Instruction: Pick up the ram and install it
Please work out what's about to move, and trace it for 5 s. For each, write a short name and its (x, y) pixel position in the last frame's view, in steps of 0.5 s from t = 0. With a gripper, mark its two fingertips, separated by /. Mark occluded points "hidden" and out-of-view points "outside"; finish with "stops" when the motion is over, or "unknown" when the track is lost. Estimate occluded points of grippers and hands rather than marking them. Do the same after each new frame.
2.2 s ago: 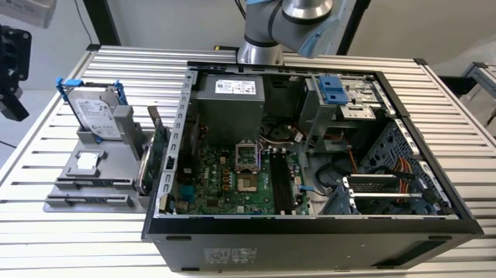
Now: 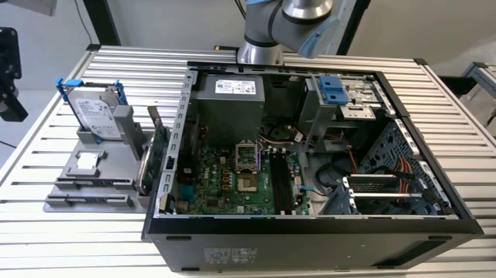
gripper: (18, 116)/(18, 116) (18, 116)/(18, 116) (18, 116)/(18, 116) (18, 116)/(18, 116) (18, 116)/(18, 116) (24, 87)/outside stops

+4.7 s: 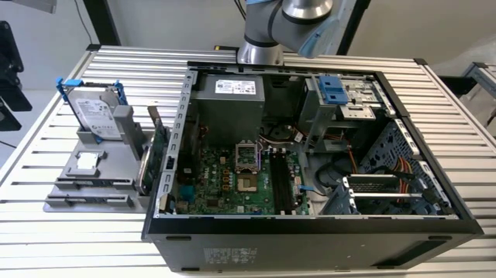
gripper: (26, 88)/outside (26, 89)/outside (28, 91)/(2, 138) (31, 93)/(5, 140) (34, 95)/(9, 142) (37, 97)/(10, 143) (39, 98)/(12, 145) (40, 99)/(13, 146) (40, 99)/(13, 146) (41, 100)/(14, 147) (43, 103)/(17, 149)

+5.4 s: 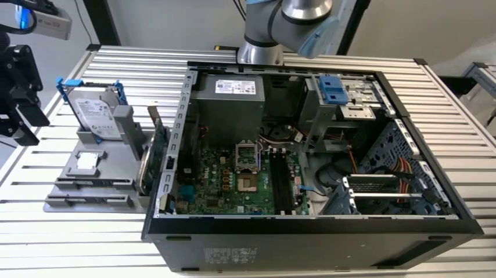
gripper: (44, 105)/(18, 151) (46, 107)/(20, 153) (47, 109)/(21, 155) (48, 110)/(23, 157) (50, 112)/(24, 158) (51, 114)/(26, 160) (52, 115)/(27, 161) (53, 117)/(29, 163) (54, 119)/(30, 165) (56, 121)/(32, 166) (57, 123)/(33, 168)

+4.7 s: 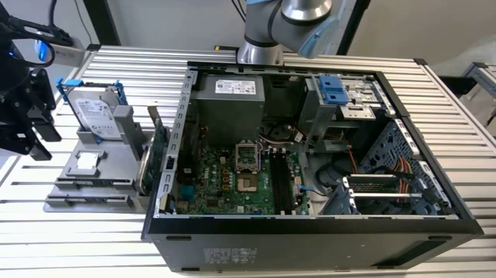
gripper: (56, 121)/(32, 167) (57, 123)/(34, 169) (59, 125)/(36, 170) (60, 127)/(37, 172) (61, 128)/(38, 173) (61, 128)/(38, 173) (61, 129)/(39, 174) (62, 129)/(39, 174) (62, 130)/(40, 175) stops

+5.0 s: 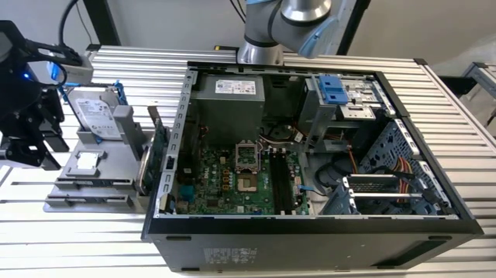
gripper: (64, 133)/(42, 177) (65, 134)/(43, 178) (65, 135)/(44, 179) (66, 136)/(46, 181) (67, 137)/(47, 181) (68, 138)/(48, 182) (68, 139)/(48, 183) (69, 140)/(49, 184) stops

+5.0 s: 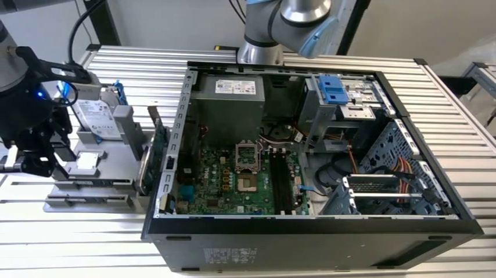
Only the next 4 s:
gripper: (71, 143)/(52, 187) (71, 145)/(52, 189) (70, 147)/(50, 192) (69, 149)/(49, 195) stops

